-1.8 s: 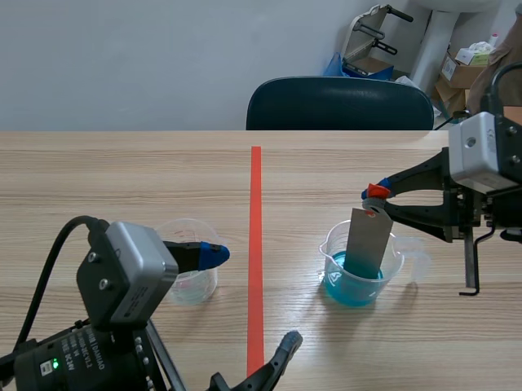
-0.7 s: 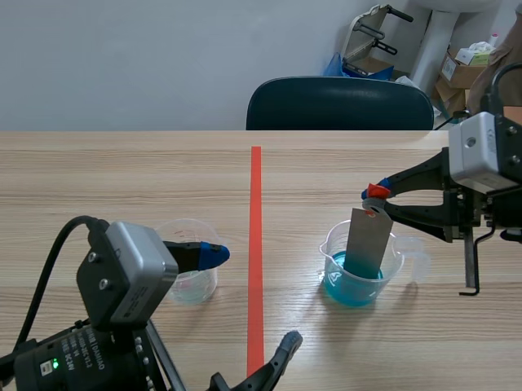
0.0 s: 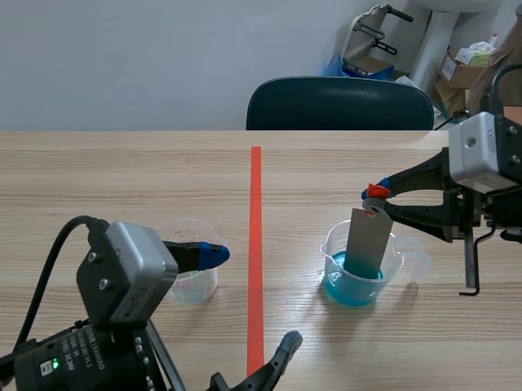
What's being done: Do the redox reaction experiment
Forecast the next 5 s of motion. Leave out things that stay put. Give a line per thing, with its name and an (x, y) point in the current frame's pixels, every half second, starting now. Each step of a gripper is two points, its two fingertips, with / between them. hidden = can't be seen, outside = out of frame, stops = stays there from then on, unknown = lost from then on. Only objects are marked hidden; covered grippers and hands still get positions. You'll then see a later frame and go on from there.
metal plate with red tab: (368, 238) (368, 238) (371, 225) (376, 203) (387, 183) (404, 164) (416, 147) stops
robot's right gripper: (370, 199)/(370, 197) (369, 199)/(369, 197) (370, 198)/(370, 196) (385, 163)/(385, 160) (416, 113)/(416, 110) (439, 76)/(438, 72) (448, 61)/(447, 58) stops

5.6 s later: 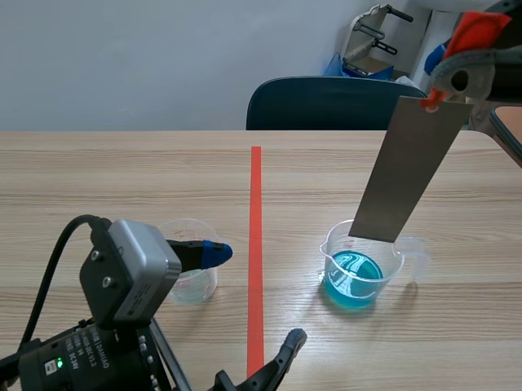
robot's left gripper: (227, 258)/(293, 327) (227, 258)/(293, 327) (227, 258)/(293, 327) (264, 265)/(269, 269) (302, 237)/(302, 237) (306, 234)/(306, 234) (303, 235)/(303, 235) (216, 272)/(229, 282) (48, 289)/(128, 336) (28, 281)/(117, 339) (23, 280)/(113, 329)

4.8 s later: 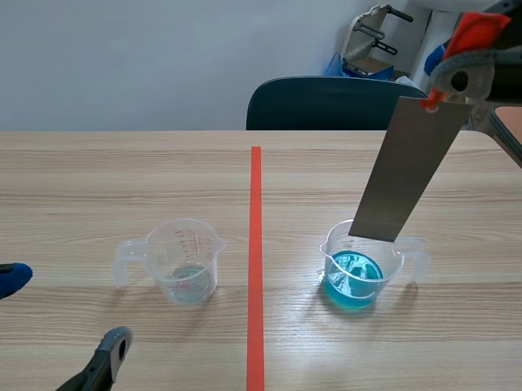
metal plate with red tab: (416, 150) (416, 150) (416, 150) (416, 150) (416, 150) (416, 150) (416, 150) (416, 150) (410, 152) (384, 148) (358, 145)
robot's right gripper: (447, 62)/(447, 59) (447, 62)/(447, 59) (447, 62)/(447, 59) (447, 62)/(447, 59) (447, 62)/(447, 59) (447, 62)/(447, 59) (447, 62)/(447, 59) (447, 62)/(447, 59) (442, 65)/(441, 62) (437, 47)/(436, 44) (414, 47)/(414, 45)

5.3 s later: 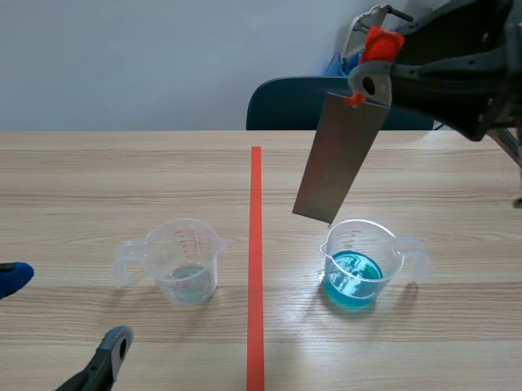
metal plate with red tab: (343, 143) (269, 139) (196, 134) (156, 161) (158, 159) (154, 159) (148, 160) (143, 156) stops
robot's right gripper: (364, 68)/(364, 65) (274, 57)/(274, 55) (172, 60)/(172, 58) (120, 86)/(121, 84) (126, 84)/(126, 82) (127, 87)/(128, 85) (112, 86)/(112, 84) (106, 81)/(106, 79) stops

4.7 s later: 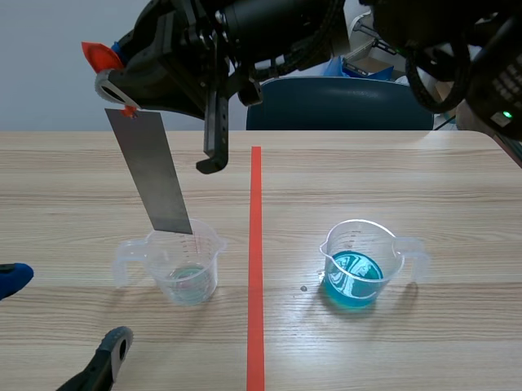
metal plate with red tab: (144, 155) (144, 155) (144, 155) (144, 155) (144, 155) (144, 155) (155, 160) (157, 169) (160, 185) (165, 204) (169, 223)
robot's right gripper: (106, 81)/(107, 79) (106, 81)/(107, 79) (106, 81)/(107, 79) (106, 81)/(107, 79) (106, 81)/(107, 79) (106, 81)/(107, 79) (118, 89)/(119, 87) (130, 101)/(131, 99) (143, 128)/(144, 127) (138, 168)/(138, 166) (142, 194)/(143, 192)

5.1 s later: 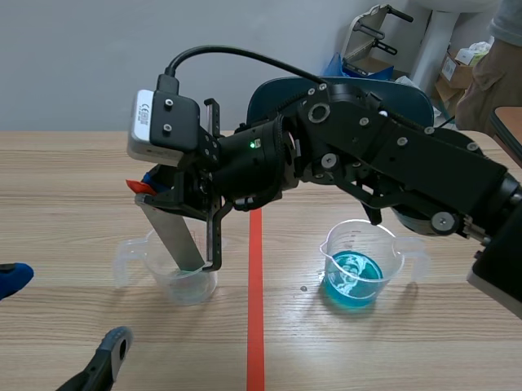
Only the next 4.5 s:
metal plate with red tab: (170, 227) (161, 236) (158, 250) (166, 274) stops
robot's right gripper: (142, 195)/(142, 193) (140, 197)/(140, 195) (136, 247)/(136, 212) (132, 294)/(135, 205) stops

